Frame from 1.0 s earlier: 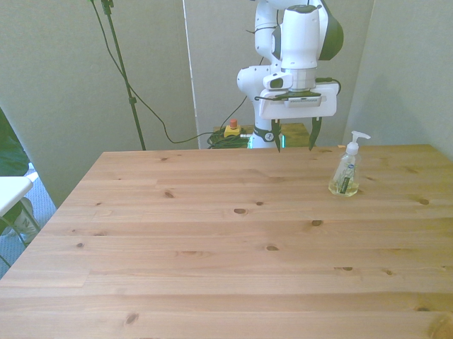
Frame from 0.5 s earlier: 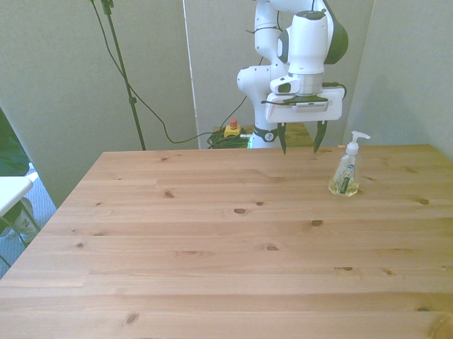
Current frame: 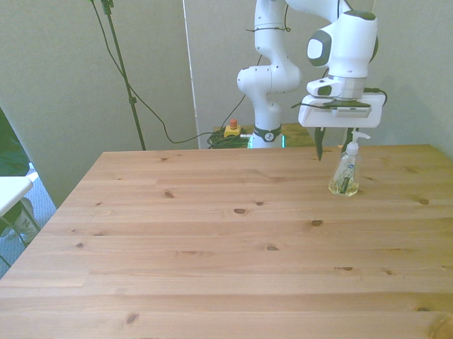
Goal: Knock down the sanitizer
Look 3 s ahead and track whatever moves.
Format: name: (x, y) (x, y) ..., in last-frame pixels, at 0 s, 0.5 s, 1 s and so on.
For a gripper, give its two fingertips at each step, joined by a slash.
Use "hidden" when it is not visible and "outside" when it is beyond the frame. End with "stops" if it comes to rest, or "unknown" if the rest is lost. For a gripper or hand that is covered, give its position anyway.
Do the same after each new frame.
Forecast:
clear sanitizer pump bottle: (347, 169) (350, 172) (359, 190) (369, 208) (377, 222) stops
robot gripper: (320, 160)/(343, 158) (339, 165)/(355, 163) (346, 175)/(357, 174) (354, 186)/(360, 185) (364, 197)/(366, 197) (371, 207)/(373, 207) (360, 198)/(374, 200)

